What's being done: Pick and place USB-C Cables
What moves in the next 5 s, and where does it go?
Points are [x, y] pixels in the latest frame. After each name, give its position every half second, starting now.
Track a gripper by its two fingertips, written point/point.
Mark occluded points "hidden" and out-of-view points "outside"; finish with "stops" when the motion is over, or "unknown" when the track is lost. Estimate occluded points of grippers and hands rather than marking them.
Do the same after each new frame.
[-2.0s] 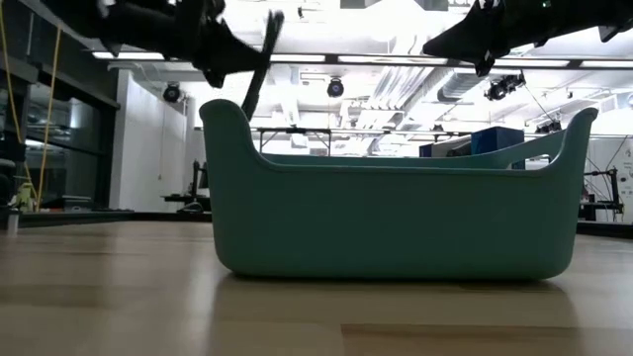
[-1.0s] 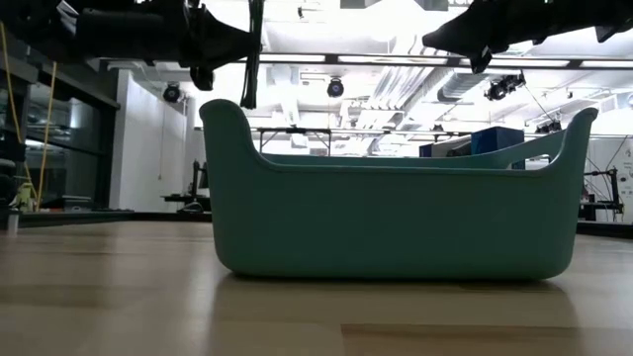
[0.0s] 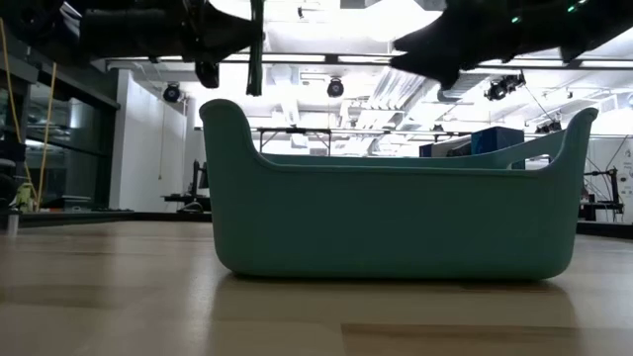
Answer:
green coiled USB-C cable: [256, 35] [296, 51] [316, 50] [319, 48] [320, 38] [320, 32] [321, 35] [329, 41] [366, 43] [429, 39] [428, 38]
robot's left gripper: [262, 29]/[262, 29] [302, 47]/[302, 47] [327, 46]/[327, 46] [327, 46]/[327, 46] [327, 30]/[327, 30] [328, 26]/[328, 26] [329, 29]/[329, 28] [325, 34]/[326, 21] [274, 40]/[271, 23] [214, 34]/[208, 18] [214, 32]/[207, 15]
robot's right gripper: [392, 48]/[389, 64] [348, 77]/[348, 93] [308, 81]/[309, 98] [305, 62]/[304, 83] [305, 42]/[303, 64] [304, 44]/[303, 57] [304, 53]/[304, 56] [304, 56]/[304, 58] [357, 75]/[356, 76] [413, 61]/[413, 63] [411, 59]/[410, 61]

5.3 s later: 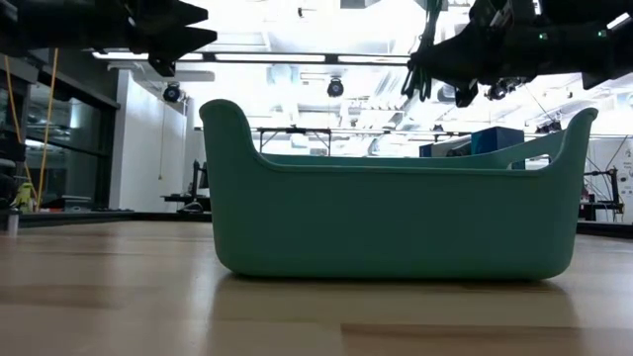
green coiled USB-C cable: [427, 38] [428, 38] [442, 6] [405, 81] [380, 148] [376, 179] hidden hidden hidden hidden hidden
robot's right gripper: [411, 60]/[410, 61] [413, 59]/[412, 61] outside [406, 98]/[404, 100] [418, 203]/[417, 203] [424, 224]/[421, 225] [424, 223]/[419, 225] [417, 221]/[407, 223] [427, 122]/[409, 131] [495, 146]/[482, 146] outside

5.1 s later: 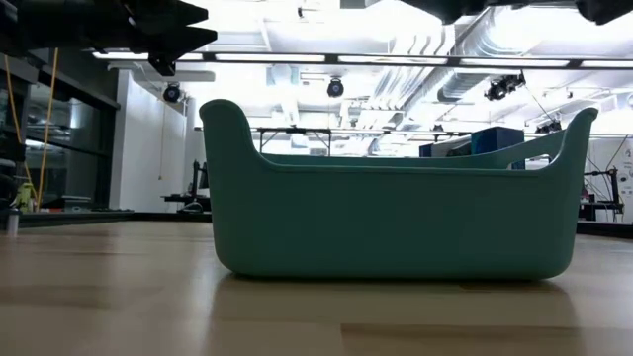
robot's left gripper: [214, 31]/[207, 15] [214, 31]/[207, 15] [214, 31]/[207, 15] [214, 33]/[208, 15] [252, 93]/[249, 87] [296, 155]/[283, 162] [303, 204]/[280, 215] [309, 214]/[283, 225] [299, 238]/[272, 245] [285, 243]/[282, 244] [291, 231]/[290, 231]
robot's right gripper: outside [371, 10]/[375, 24] [370, 5]/[373, 24] [370, 7]/[374, 29] [371, 9]/[374, 30] [373, 27]/[376, 44] [376, 40]/[377, 52] [377, 44]/[378, 55] stops

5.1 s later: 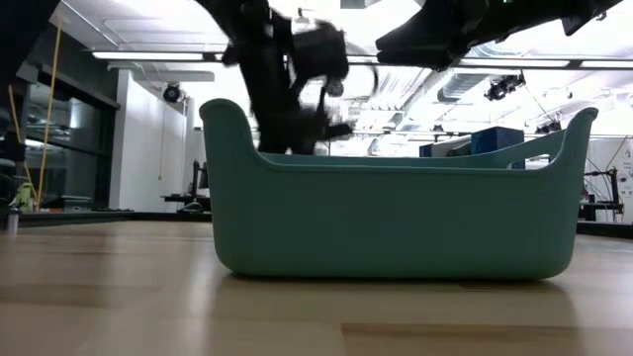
dark blue coiled USB-C cable: hidden hidden hidden [313, 40] [296, 34] [279, 29] [316, 32] [318, 29] [319, 30] [328, 33] [366, 31]
robot's left gripper: [303, 209]/[302, 209] [314, 109]/[314, 109] [325, 93]/[325, 93] [296, 26]/[296, 26] [271, 30]/[271, 30] [281, 24]/[281, 24] [322, 19]/[322, 19] [322, 16]/[322, 16] [322, 16]/[322, 16] [305, 27]/[305, 15] [232, 14]/outside
robot's right gripper: [377, 46]/[379, 57] [379, 51]/[380, 63] [379, 51]/[380, 63] [379, 51]/[380, 63] [378, 49]/[380, 62] [359, 40]/[360, 59] [306, 34]/[311, 55] [300, 37]/[305, 57] [303, 48]/[304, 51] [308, 57]/[308, 58] [359, 67]/[360, 67]

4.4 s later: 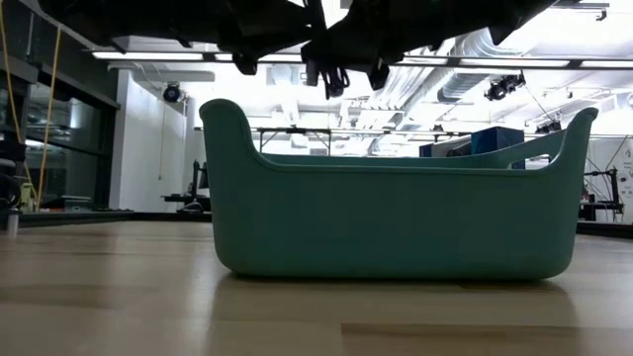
dark blue coiled USB-C cable: [320, 33] [356, 33] [407, 27] [406, 24] [401, 31] [390, 105] [387, 164] [386, 185] hidden hidden hidden
robot's left gripper: [315, 28]/[315, 18] [246, 19]/[241, 4] [222, 12]/outside [223, 13]/outside [223, 14]/outside [223, 15]/outside [223, 20]/[218, 2] stops
robot's right gripper: [305, 55]/[305, 55] [343, 64]/[343, 64] [388, 47]/[388, 47] [388, 43]/[388, 43] [369, 47]/[369, 48] [415, 160]/[414, 160] [415, 223]/[415, 223] [413, 229]/[414, 229] [414, 231]/[416, 230] [412, 231]/[414, 230] [404, 231]/[412, 227]

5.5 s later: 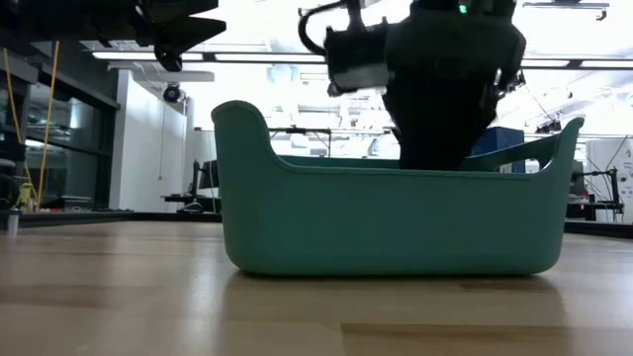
robot's left gripper: [223, 21]/[218, 4] [224, 26]/[218, 9] [224, 26]/[218, 9] [224, 28]/[218, 11] [224, 27]/[218, 10] [224, 27]/[218, 10] [224, 27]/[218, 10] [224, 27]/[218, 10] [224, 27]/[218, 11] [221, 25]/[221, 25] [221, 28]/[221, 27]
robot's right gripper: [405, 221]/[408, 218] [469, 157]/[459, 156] [378, 66]/[370, 88] [381, 32]/[377, 51] outside/[388, 9] outside/[387, 14] outside/[387, 13] outside/[387, 19] [386, 9]/[387, 36] [386, 13]/[387, 40] [468, 110]/[485, 122]

